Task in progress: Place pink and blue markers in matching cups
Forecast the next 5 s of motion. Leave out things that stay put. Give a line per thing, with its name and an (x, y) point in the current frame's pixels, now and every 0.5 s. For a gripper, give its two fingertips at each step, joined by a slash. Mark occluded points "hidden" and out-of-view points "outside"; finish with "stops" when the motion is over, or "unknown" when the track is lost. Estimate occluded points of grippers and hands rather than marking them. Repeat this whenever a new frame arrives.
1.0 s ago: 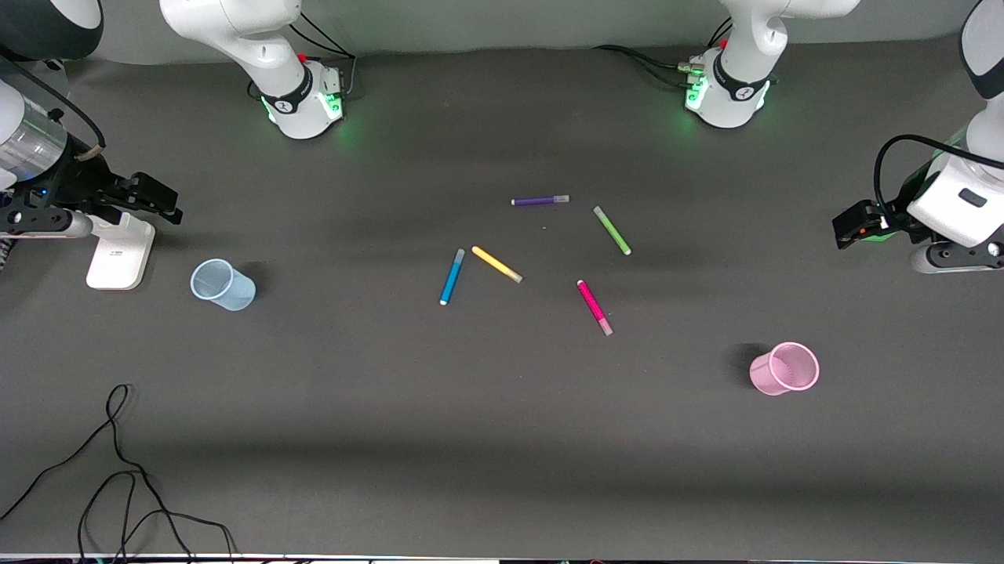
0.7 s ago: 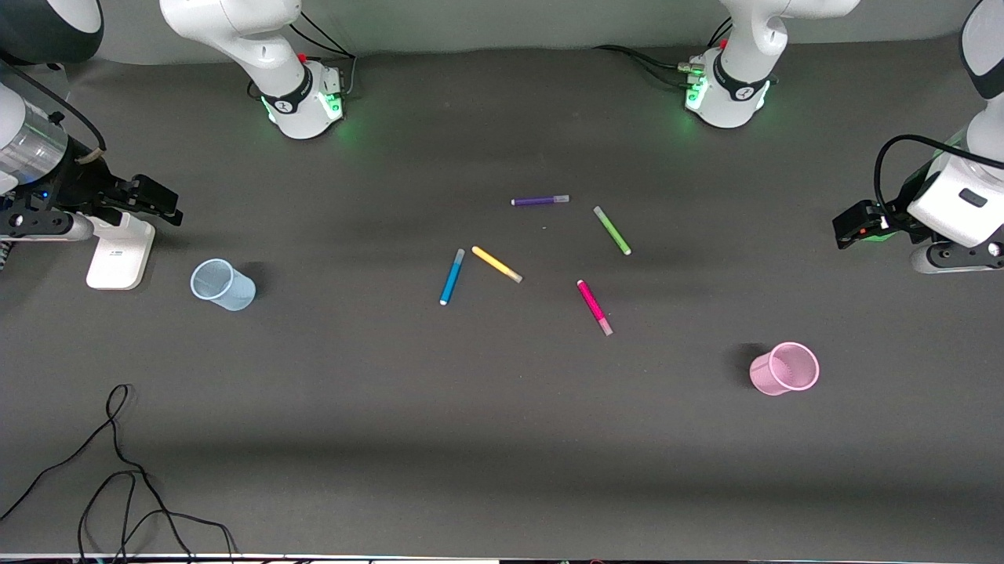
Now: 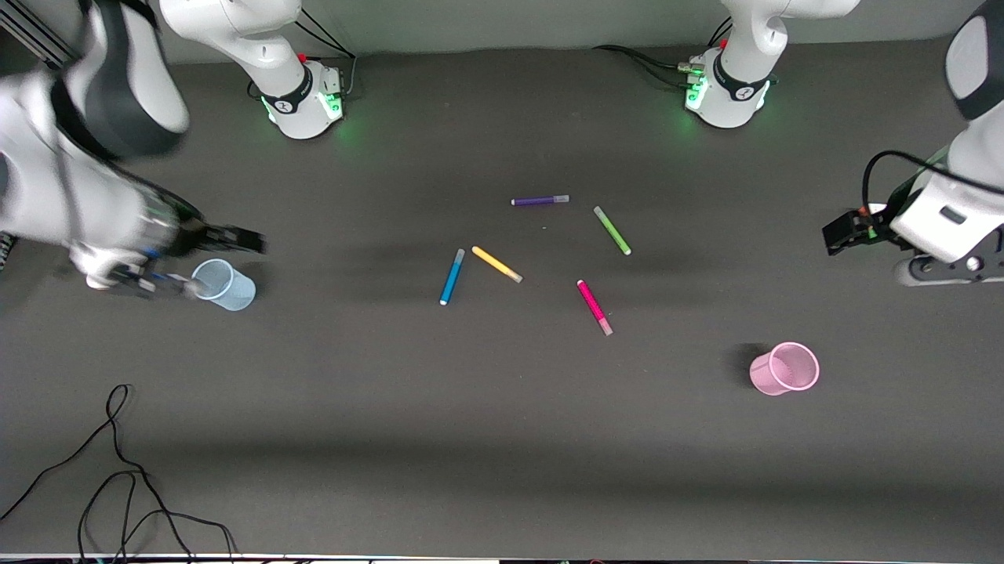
blue marker: (452, 277) (452, 277) (452, 277) (452, 277) (460, 281) (450, 269) (353, 237) (217, 272) (186, 287) stops
robot's left gripper: (832, 250)/(898, 244) (740, 272)/(798, 268) (637, 318)/(679, 295) (590, 314)/(622, 288) (574, 305)/(599, 282) (583, 302)/(599, 287) (595, 297)/(595, 297) (651, 313)/(653, 311) (598, 311)/(623, 290) (595, 309)/(618, 290) (590, 304)/(607, 290)
robot's right gripper: (215, 245)/(262, 247) (383, 251)/(421, 267) (428, 278)/(461, 296) (435, 288)/(462, 303) (449, 291)/(457, 296) (440, 282)/(447, 285) (350, 249)/(358, 251) (197, 282)/(206, 281) (181, 305)/(190, 303) (183, 295)/(192, 293) (184, 297)/(192, 295)

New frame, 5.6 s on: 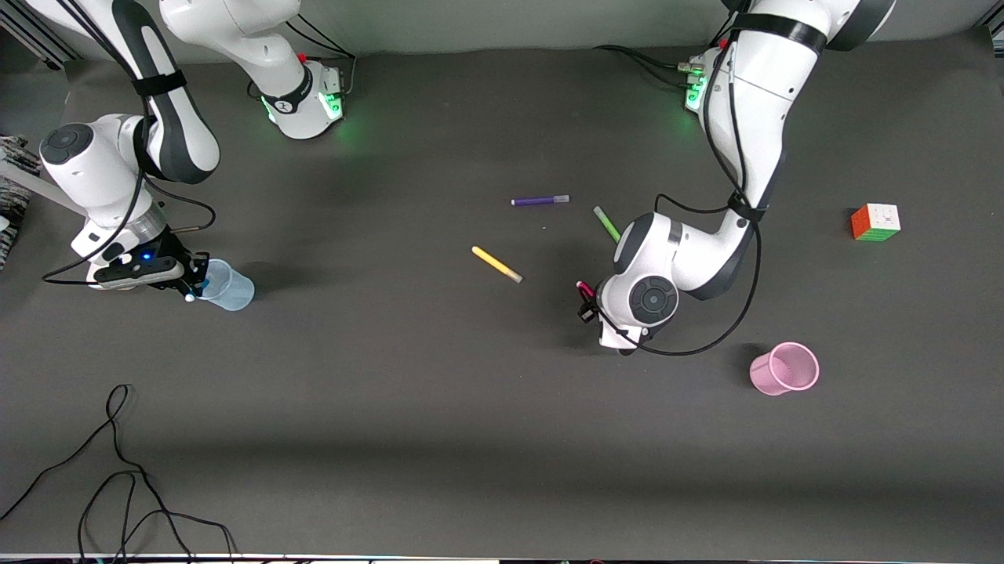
pink marker: (598, 304) (598, 304) (607, 302) (704, 304) (755, 315) (806, 325) (799, 338) (788, 350) (778, 362) stops
robot's left gripper: (592, 300)/(602, 292) (592, 300)/(602, 292) (598, 300)/(604, 295) (721, 299)/(729, 295) (844, 293)/(849, 289) (807, 316)/(811, 311) (800, 335)/(802, 330) (794, 339)/(797, 334) (794, 343)/(800, 334) (812, 345)/(837, 330) (823, 287)/(878, 282)
robot's right gripper: (189, 296)/(199, 294) (174, 294)/(213, 287) (174, 290)/(218, 280) (157, 266)/(206, 255) (112, 222)/(170, 212) (122, 239)/(179, 232) (108, 243)/(168, 237) (106, 255)/(166, 250) (125, 260)/(185, 256) (106, 259)/(166, 258) (98, 239)/(157, 236)

